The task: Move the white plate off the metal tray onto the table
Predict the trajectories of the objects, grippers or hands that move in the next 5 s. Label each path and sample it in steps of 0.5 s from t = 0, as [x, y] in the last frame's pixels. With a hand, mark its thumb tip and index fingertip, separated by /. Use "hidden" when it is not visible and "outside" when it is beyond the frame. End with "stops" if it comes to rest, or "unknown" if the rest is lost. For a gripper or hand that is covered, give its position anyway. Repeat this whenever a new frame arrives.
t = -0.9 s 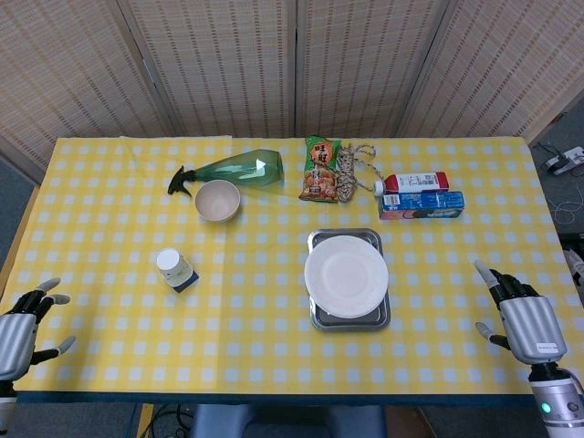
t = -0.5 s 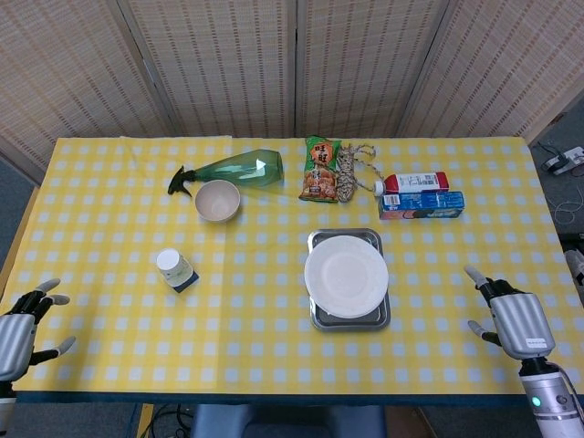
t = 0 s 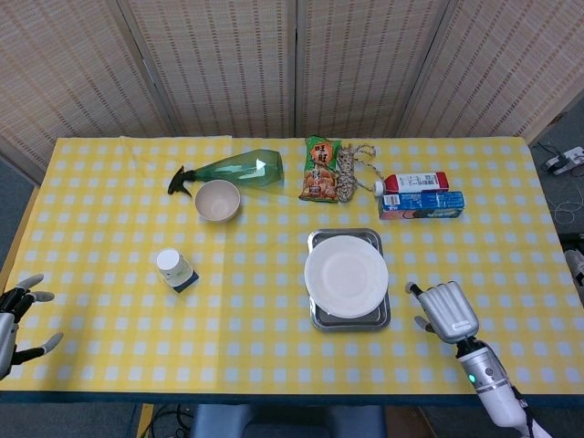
white plate: [346, 276] [346, 276] [346, 276] [345, 274] [343, 272] [339, 264] [338, 263] [334, 266] [308, 267] [273, 274] [259, 285]
left robot hand: [61, 335]/[42, 277] [56, 333]/[35, 276] [52, 333]/[29, 275] [42, 331]/[16, 273] [39, 330]/[13, 273] [38, 329]/[11, 273] [38, 329]/[12, 274] [38, 330]/[12, 274] [35, 329]/[5, 273] [25, 326]/[2, 283] [26, 328]/[3, 283]
right robot hand: [417, 318]/[409, 287] [387, 316]/[375, 288] [374, 315]/[362, 289] [370, 311]/[358, 286] [365, 307]/[353, 282] [359, 301]/[348, 280] [358, 301]/[348, 282] [356, 298]/[345, 282] [332, 297]/[321, 283] [297, 297]/[284, 284] [290, 312]/[254, 282]

